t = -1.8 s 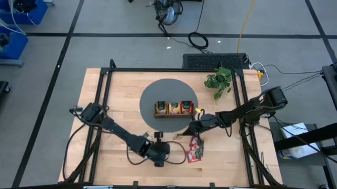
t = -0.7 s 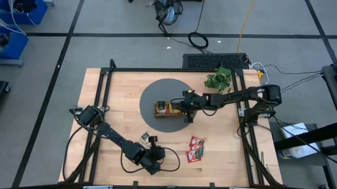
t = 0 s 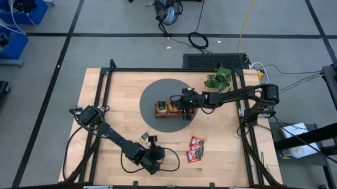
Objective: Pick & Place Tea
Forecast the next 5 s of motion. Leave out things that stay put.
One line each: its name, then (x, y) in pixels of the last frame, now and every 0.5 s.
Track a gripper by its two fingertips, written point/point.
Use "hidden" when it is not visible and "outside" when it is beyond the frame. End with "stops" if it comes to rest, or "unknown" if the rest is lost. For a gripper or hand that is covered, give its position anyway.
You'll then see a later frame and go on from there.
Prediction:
red tea packet: (194, 156) (194, 156) (194, 156) (194, 156) (195, 158) (198, 162) (200, 163) (204, 166) (207, 169) stops
robot's left gripper: (164, 150)/(164, 151) (164, 150)/(164, 151) (173, 146)/(173, 147) (181, 149)/(181, 150) (180, 152)/(180, 153) (179, 152)/(179, 153) (179, 151)/(179, 153) (178, 151)/(178, 152) (178, 150)/(178, 151) (179, 154)/(179, 155) (188, 158)/(188, 159)
robot's right gripper: (175, 107)/(175, 103) (182, 105)/(182, 99) (199, 140)/(198, 135) (206, 155)/(205, 150) (204, 150)/(203, 145) (203, 147)/(202, 143) (202, 148)/(202, 143) (201, 148)/(201, 146) (201, 141)/(201, 141) (204, 140)/(204, 140) (206, 146)/(206, 143)

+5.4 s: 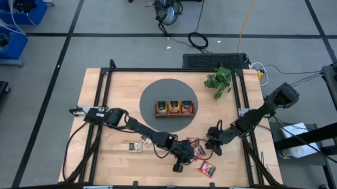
red tea packet: (199, 152) (200, 152) (201, 152) (203, 149) (197, 131) (184, 106) hidden hidden hidden (187, 107) (187, 107)
robot's left gripper: (190, 163)/(190, 163) (194, 156)/(194, 156) (196, 154)/(195, 154) (191, 154)/(191, 155) (172, 151)/(172, 152) (164, 156)/(164, 156) (164, 157)/(164, 158) (165, 157)/(165, 158) (166, 157)/(166, 157) (168, 157)/(168, 158) (173, 153)/(173, 153)
robot's right gripper: (205, 148)/(205, 145) (204, 150)/(204, 148) (205, 149)/(205, 146) (204, 147)/(204, 147) (199, 131)/(199, 131) (191, 106)/(191, 106) (190, 106)/(190, 106) (186, 105)/(186, 104) (187, 106)/(186, 103) (196, 104)/(196, 100) (207, 128)/(207, 128)

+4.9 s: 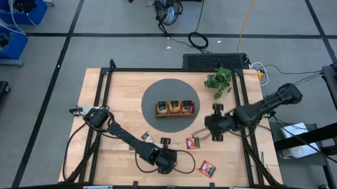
white and green tea packet: (147, 139) hidden hidden hidden hidden (160, 153) hidden (162, 152) (165, 151) (169, 150) (171, 150)
robot's left gripper: (172, 155)/(172, 155) (168, 144)/(168, 145) (145, 141)/(145, 141) (150, 140)/(150, 140) (157, 148)/(157, 148) (162, 149)/(162, 149) (165, 153)/(165, 154) (159, 159)/(159, 159) (159, 155)/(159, 155) (161, 152)/(161, 153) (163, 150)/(163, 150)
robot's right gripper: (207, 123)/(207, 121) (200, 140)/(200, 140) (192, 143)/(192, 143) (189, 142)/(189, 142) (186, 145)/(186, 145) (169, 145)/(169, 145) (170, 145)/(170, 145) (170, 145)/(170, 144) (170, 145)/(170, 144) (174, 147)/(173, 146) (175, 149)/(175, 148)

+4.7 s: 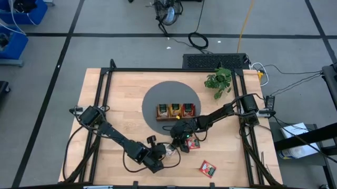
white and green tea packet: (170, 150) (172, 150) (173, 150) (173, 150) (175, 151) (177, 151) (178, 152) (178, 152) (178, 153) hidden hidden
robot's left gripper: (162, 151)/(162, 151) (163, 150)/(163, 151) (164, 151)/(164, 151) (165, 150)/(165, 150) (167, 149)/(167, 150) (168, 150)/(168, 150) (168, 150)/(168, 151) (169, 150)/(169, 151) (169, 150)/(170, 151) (166, 154)/(166, 156) (160, 155)/(161, 158)
robot's right gripper: (175, 149)/(175, 148) (179, 147)/(178, 146) (179, 142)/(179, 140) (180, 146)/(180, 144) (182, 149)/(182, 148) (182, 152)/(182, 150) (183, 155)/(182, 154) (182, 155)/(182, 152) (182, 153)/(182, 153) (184, 151)/(184, 151) (183, 142)/(183, 142)

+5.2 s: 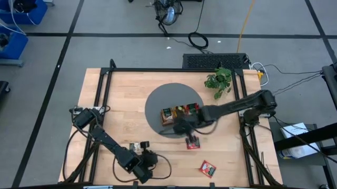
robot's left gripper: (157, 156)/(157, 158) (142, 163)/(143, 166) (141, 166)/(141, 168) (141, 166)/(142, 169) (143, 164)/(143, 167) (143, 164)/(143, 167) (143, 164)/(143, 167) (143, 164)/(143, 167) (142, 164)/(143, 167) (150, 154)/(151, 156) (171, 143)/(172, 146)
robot's right gripper: (178, 131)/(178, 131) (172, 113)/(172, 113) (171, 106)/(171, 106) (170, 111)/(170, 111) (171, 110)/(171, 110) (170, 109)/(170, 109) (170, 113)/(169, 113) (168, 117)/(165, 113) (168, 125)/(166, 120) (183, 119)/(182, 119) (200, 113)/(200, 113)

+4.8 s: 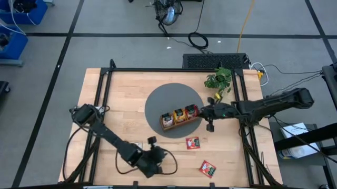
white and green tea packet: (167, 120) (167, 120) (166, 118) (164, 117) (163, 115) stops
robot's left gripper: (167, 150)/(167, 153) (170, 138)/(171, 140) (165, 132)/(166, 134) (163, 128)/(164, 130) (161, 125)/(162, 127) (160, 137)/(161, 139) (155, 145)/(156, 148) (139, 151)/(140, 154) (154, 159)/(154, 162) (179, 152)/(179, 155) (187, 148)/(187, 150)
robot's right gripper: (195, 115)/(195, 115) (204, 110)/(204, 110) (203, 112)/(203, 112) (198, 118)/(198, 118) (196, 120)/(196, 120) (195, 116)/(195, 116) (195, 115)/(195, 115) (196, 113)/(196, 113) (199, 125)/(199, 125) (205, 139)/(205, 139) (201, 142)/(201, 140)

